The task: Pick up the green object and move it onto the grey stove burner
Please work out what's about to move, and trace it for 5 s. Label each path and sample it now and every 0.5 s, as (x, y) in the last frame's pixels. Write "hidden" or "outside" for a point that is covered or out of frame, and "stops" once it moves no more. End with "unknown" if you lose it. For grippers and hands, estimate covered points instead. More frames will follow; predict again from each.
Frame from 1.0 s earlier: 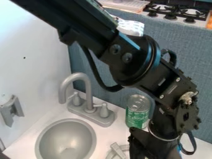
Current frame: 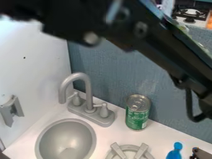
green object: hidden hidden hidden hidden hidden hidden hidden hidden (137, 158) (134, 157) (132, 156)

